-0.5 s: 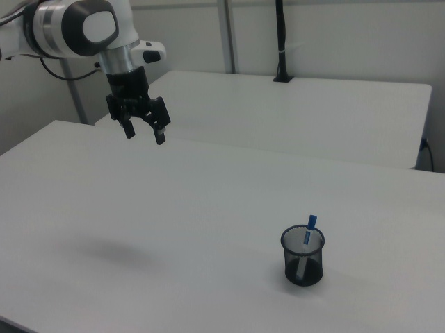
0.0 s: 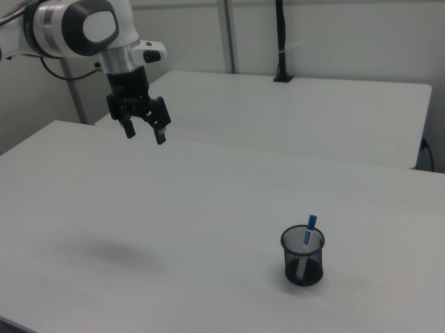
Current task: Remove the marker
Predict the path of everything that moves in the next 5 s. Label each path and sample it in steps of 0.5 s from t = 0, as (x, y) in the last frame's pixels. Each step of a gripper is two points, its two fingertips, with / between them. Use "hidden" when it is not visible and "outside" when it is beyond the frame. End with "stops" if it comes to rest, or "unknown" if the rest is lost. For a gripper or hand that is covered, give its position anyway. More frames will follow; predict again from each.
blue and white marker: (306, 248) (306, 248) (306, 248) (306, 248) (306, 248) (307, 248) (308, 248) (309, 235) (290, 206) (222, 192) (179, 191)
gripper: (161, 143)/(133, 137) (171, 144)/(142, 138) (220, 155)/(188, 150) (279, 186)/(245, 181) (312, 210)/(280, 205) (324, 220)/(302, 217) (318, 223)/(310, 222) (322, 215)/(314, 214) (305, 167)/(298, 166) (227, 153)/(221, 152) (182, 175)/(177, 174)

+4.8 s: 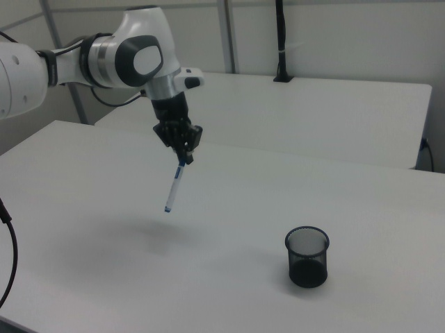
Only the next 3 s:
blue and white marker: (176, 183) (184, 208) (192, 234) (198, 251) stops
gripper: (189, 164)/(184, 163) (191, 200)/(185, 199) (210, 222)/(204, 221) (221, 220)/(197, 217) (191, 167)/(164, 165) (147, 138)/(118, 134) (150, 132)/(121, 127)

